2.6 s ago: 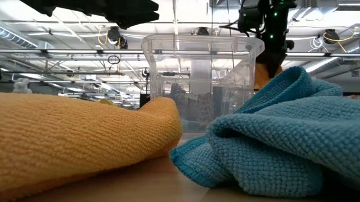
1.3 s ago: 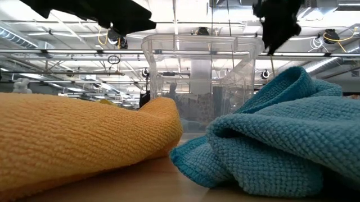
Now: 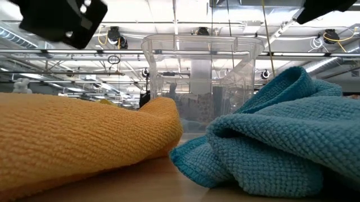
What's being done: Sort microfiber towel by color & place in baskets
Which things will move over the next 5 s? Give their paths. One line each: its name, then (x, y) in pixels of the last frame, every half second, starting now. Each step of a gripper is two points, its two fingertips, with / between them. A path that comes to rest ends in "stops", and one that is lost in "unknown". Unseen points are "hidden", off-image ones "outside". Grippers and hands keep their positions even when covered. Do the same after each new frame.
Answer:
orange towel: (79, 140) (79, 140) (79, 140) (87, 150) (102, 98) (117, 46) (139, 12) (156, 4) (158, 7) (156, 11) (158, 11)
robot's left gripper: (63, 17)/outside (72, 36)/outside (94, 62)/outside (92, 166)/outside outside (68, 49)/(51, 43) outside outside outside outside outside
robot's right gripper: (306, 11)/(299, 24) outside/(321, 8) outside/(314, 3) outside/(314, 9) outside/(313, 8) outside outside outside outside outside outside

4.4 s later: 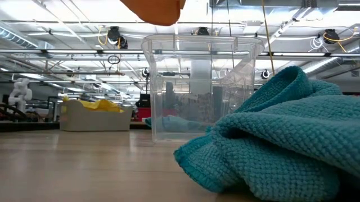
orange towel: (156, 10) (158, 12) (154, 10) (160, 13) (195, 27) (230, 41) (251, 49) hidden hidden hidden hidden
robot's left gripper: outside outside outside outside outside outside outside outside outside outside (177, 16)/(181, 25)
robot's right gripper: outside outside outside outside outside (241, 4)/(242, 5) (251, 70)/(252, 69) (250, 91)/(253, 90) (248, 97)/(258, 95) (248, 76)/(259, 75) (251, 48)/(260, 54)

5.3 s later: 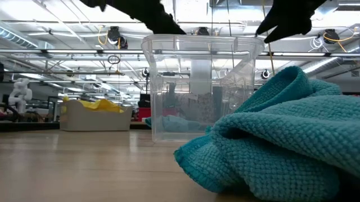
teal towel: (175, 125) (175, 125) (175, 125) (175, 125) (175, 125) (175, 125) (177, 114) (179, 73) (190, 29) (195, 14) (199, 11)
robot's left gripper: (180, 26)/(186, 34) (145, 43)/(155, 51) (157, 75)/(161, 73) (160, 96)/(161, 96) (163, 116)/(165, 115) (166, 128)/(166, 129) (167, 118)/(167, 119) (167, 76)/(167, 76) (180, 31)/(180, 30) (185, 18)/(184, 17) outside
robot's right gripper: (257, 34)/(264, 43) (259, 13)/(263, 27) (257, 10)/(261, 24) (257, 9)/(261, 24) (257, 9)/(261, 24) (257, 10)/(260, 24) (257, 10)/(260, 24) (255, 10)/(259, 25) outside outside (205, 8)/(215, 5)

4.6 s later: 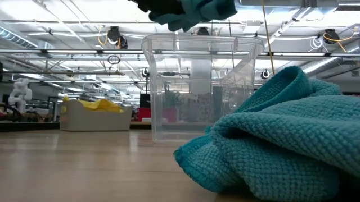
teal towel: (195, 12) (200, 11) (200, 14) (200, 17) (200, 42) (200, 61) (203, 85) (205, 110) (205, 115) stops
robot's left gripper: (186, 14)/(186, 13) outside outside (192, 14)/(188, 5) (176, 41)/(173, 37) (166, 35)/(162, 27) (166, 34)/(161, 26) (166, 34)/(160, 26) (167, 28)/(158, 18) (174, 15)/outside (177, 10)/outside
robot's right gripper: outside (205, 8)/(214, 6) (206, 2)/(206, 2) (207, 8)/(208, 8) (207, 43)/(207, 43) (201, 61)/(202, 62) (203, 68)/(208, 72) (205, 55)/(214, 58) outside outside/(333, 21) outside/(337, 156)

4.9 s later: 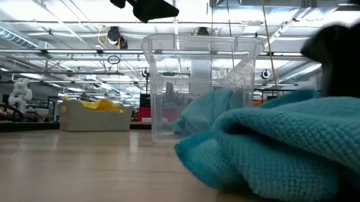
teal towel: (283, 148) (276, 123) (273, 52) hidden hidden hidden hidden (202, 19) (201, 53) (196, 74) (201, 99)
robot's left gripper: (177, 13)/outside (176, 7)/outside outside outside outside outside outside outside outside (192, 22)/(192, 28) (186, 28)/(185, 37)
robot's right gripper: outside/(323, 125) outside outside outside outside outside outside outside outside outside (196, 39)/(197, 39)

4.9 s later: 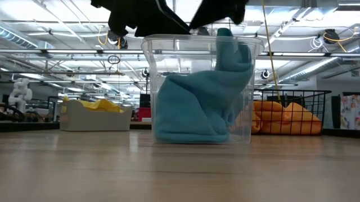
robot's left gripper: (190, 29)/(188, 37) (173, 1)/(171, 7) outside/(173, 3) outside outside (145, 9)/(141, 10) (115, 15)/(114, 15) (98, 43)/(97, 43) (101, 46)/(101, 46) (99, 55)/(98, 55) (94, 62)/(93, 61)
robot's right gripper: (193, 25)/(194, 25) (225, 29)/(225, 29) (225, 60)/(225, 60) (214, 87)/(214, 87) (213, 45)/(213, 45) outside (278, 18)/(278, 18) (285, 51)/(285, 51) (294, 52)/(294, 52) (309, 47)/(309, 47) (322, 33)/(322, 33)

